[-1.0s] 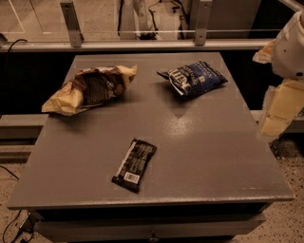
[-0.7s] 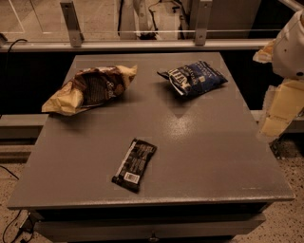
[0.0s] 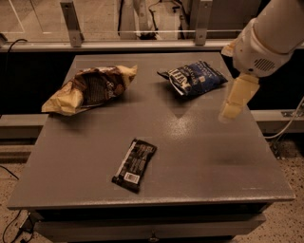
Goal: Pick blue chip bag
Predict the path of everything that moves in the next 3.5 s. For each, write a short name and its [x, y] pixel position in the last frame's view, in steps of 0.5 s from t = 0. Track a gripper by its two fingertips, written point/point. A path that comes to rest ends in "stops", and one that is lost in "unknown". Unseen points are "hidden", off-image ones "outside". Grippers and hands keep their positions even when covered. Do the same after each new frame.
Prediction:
blue chip bag: [194, 79] [194, 79] [194, 79] [193, 79] [191, 80] [188, 81] [187, 77] [195, 51]
robot gripper: [223, 120]/[222, 52] [197, 115]/[202, 54] [187, 113]/[195, 58] [182, 110]/[191, 63] [181, 100]/[187, 69] [180, 91]/[184, 74] [182, 73]/[184, 65] [190, 46]/[192, 37]

